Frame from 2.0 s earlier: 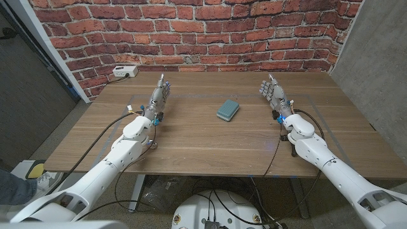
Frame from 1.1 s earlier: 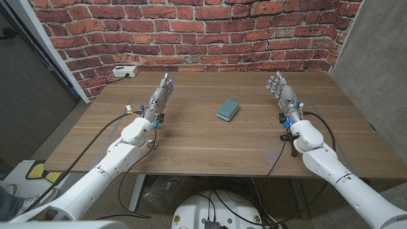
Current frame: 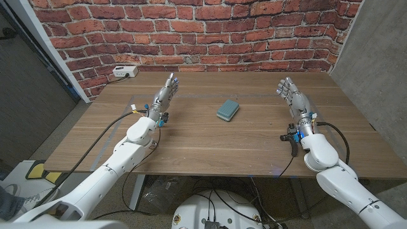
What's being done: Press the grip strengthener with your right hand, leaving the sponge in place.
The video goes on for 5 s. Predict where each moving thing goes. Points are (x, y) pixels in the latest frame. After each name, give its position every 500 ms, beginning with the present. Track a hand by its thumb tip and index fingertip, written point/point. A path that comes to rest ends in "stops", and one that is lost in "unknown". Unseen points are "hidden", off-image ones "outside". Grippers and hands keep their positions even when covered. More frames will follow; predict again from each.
right robot hand: (287, 78)/(281, 81) (292, 83)/(286, 87) (300, 86)/(293, 89) (305, 91)/(297, 93) (305, 98)/(303, 102) (310, 106)/(314, 103) (304, 114)/(315, 109) (294, 121)/(308, 113) (289, 125)/(304, 116) (285, 128)/(302, 119) (283, 132)/(301, 123)

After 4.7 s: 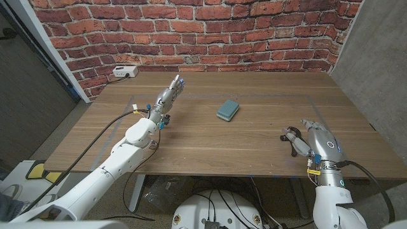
right robot hand: (284, 129)/(301, 120) (283, 134)/(301, 125) (285, 139)/(302, 130) (287, 142)/(303, 133) (290, 143)/(307, 135) (291, 143)/(310, 136) (290, 144)/(309, 138) (291, 146)/(306, 140) (291, 146)/(306, 141) (293, 146)/(306, 140) (294, 145)/(307, 138)

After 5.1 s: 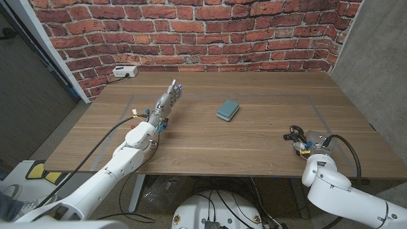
black grip strengthener: (300, 139) (300, 137) (300, 134) (300, 131) (302, 126) (303, 121) (304, 117) (302, 117) (300, 116) stops
right robot hand: (294, 145)/(307, 138) (295, 142)/(307, 135) (295, 140)/(308, 132) (296, 136)/(309, 129) (298, 132)/(311, 123) (299, 127)/(313, 118) (300, 123)/(314, 114) (298, 123)/(311, 112) (296, 123)/(308, 111) stops

